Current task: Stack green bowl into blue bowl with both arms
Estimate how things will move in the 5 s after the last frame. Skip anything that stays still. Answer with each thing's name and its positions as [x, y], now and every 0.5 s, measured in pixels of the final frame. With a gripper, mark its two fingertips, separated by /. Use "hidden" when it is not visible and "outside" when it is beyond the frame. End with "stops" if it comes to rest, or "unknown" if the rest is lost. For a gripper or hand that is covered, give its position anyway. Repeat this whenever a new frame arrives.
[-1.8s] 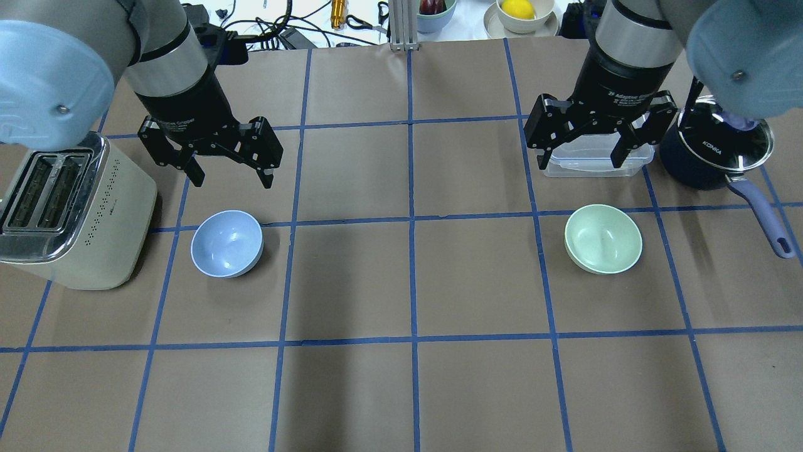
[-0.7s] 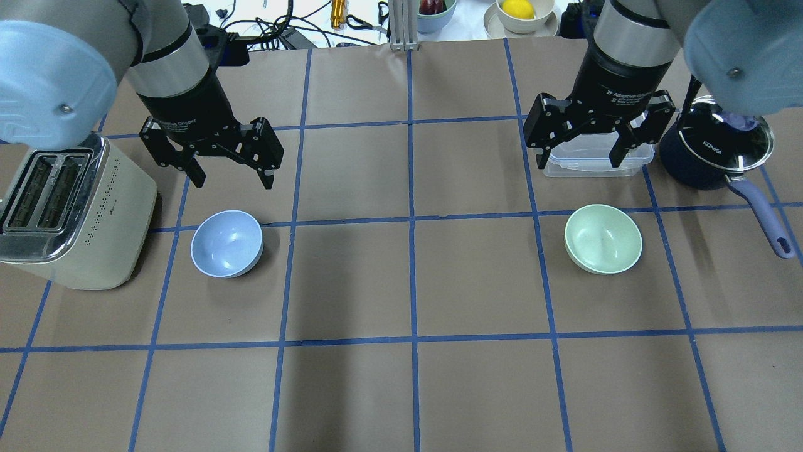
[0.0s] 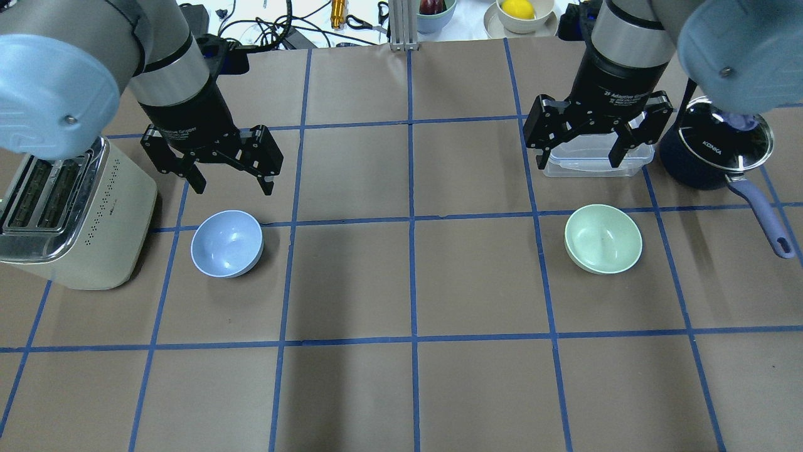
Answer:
blue bowl: [227, 244] [227, 244] [227, 244] [227, 244] [227, 244] [227, 244] [227, 244] [228, 244] [230, 226] [285, 200] [362, 197]
robot's left gripper: [206, 189]/[268, 190] [204, 189]/[266, 189] [200, 189]/[262, 190] [173, 203]/[228, 199] [166, 226]/[216, 218] [170, 235]/[217, 226] [173, 248]/[218, 240] [186, 256]/[212, 251] [190, 239]/[192, 239] [241, 200]/[243, 199] [329, 205]/[331, 205]
robot's right gripper: [543, 163]/[609, 161] [545, 163]/[612, 161] [546, 162]/[613, 160] [548, 163]/[615, 160] [548, 164]/[615, 162] [549, 165]/[616, 162] [549, 165]/[615, 162] [549, 164]/[616, 161] [554, 163]/[621, 159] stops

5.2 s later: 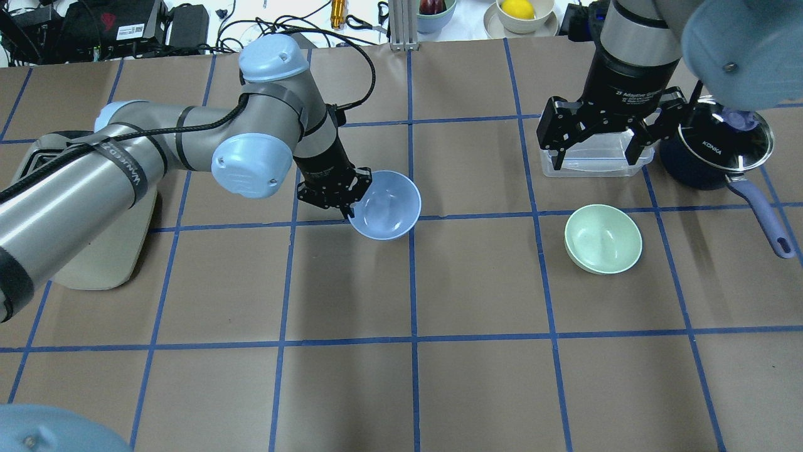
blue bowl: [384, 205] [403, 225] stops
green bowl: [602, 239] [602, 239] [602, 239] [602, 239] [602, 239] [602, 239] [602, 239] [610, 232] [625, 221] [629, 197] [557, 163]
robot's left gripper: [347, 213]/[349, 213] [370, 232]/[371, 232] [366, 228]/[380, 226] [322, 197]/[367, 191] [255, 162]/[305, 160] [244, 162]/[293, 161] stops
robot's right gripper: [559, 163]/[626, 158] [559, 164]/[626, 159] [558, 164]/[625, 160] [557, 165]/[624, 161] [551, 168]/[611, 164] [555, 192]/[606, 189] [556, 211]/[606, 213] [557, 224]/[604, 228] [583, 229]/[594, 229] [588, 193]/[590, 193] [519, 145]/[521, 145]

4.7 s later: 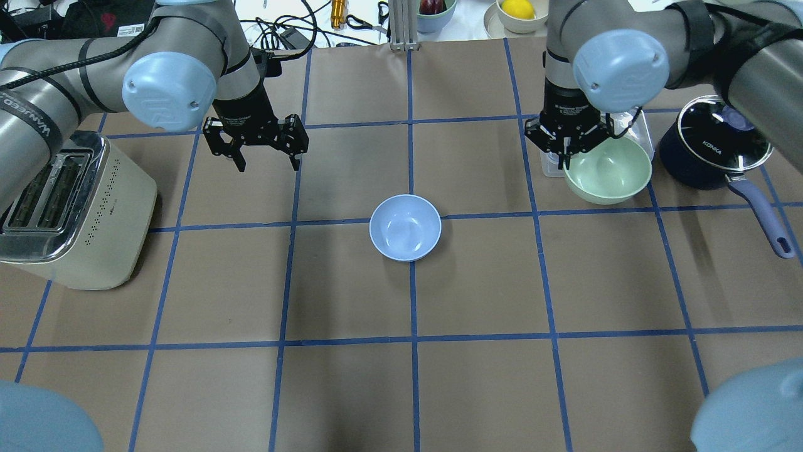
green bowl: [607, 169] [508, 157] [466, 174] [431, 195] [407, 213] [404, 223] stops
robot's left gripper: [245, 168]/[295, 167] [247, 164]/[297, 163] [233, 152]/[283, 152] [221, 150]/[272, 149] [221, 152]/[272, 151] [221, 152]/[272, 151] [218, 148]/[271, 147] [227, 159]/[284, 157] [247, 172]/[309, 174] [219, 169]/[278, 177] [220, 170]/[281, 173]
robot's right gripper: [565, 165]/[567, 165] [469, 145]/[471, 145] [400, 163]/[402, 164] [376, 192]/[378, 193] [372, 208]/[374, 209] [359, 206]/[386, 211] [371, 182]/[424, 187] [447, 149]/[508, 146] [502, 139]/[566, 132] [527, 135]/[592, 126] [535, 144]/[601, 136]

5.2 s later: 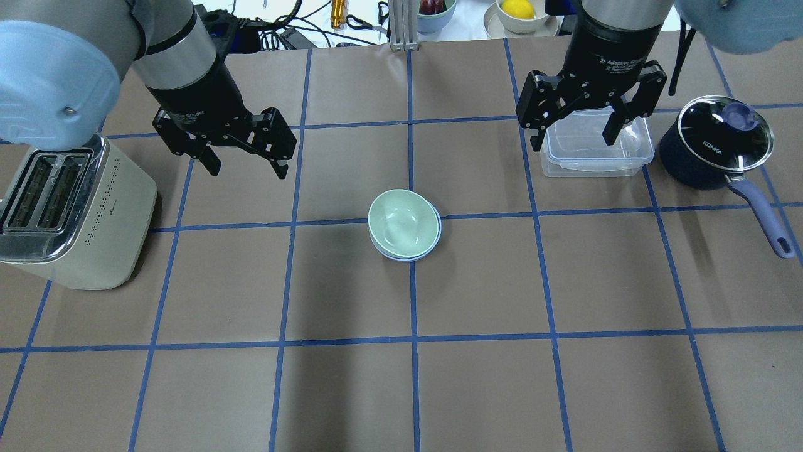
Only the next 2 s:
robot's right gripper: [537, 145]/[604, 139] [533, 155]/[601, 156] [539, 168]/[608, 168] [544, 176]/[615, 174] [542, 177]/[612, 175]

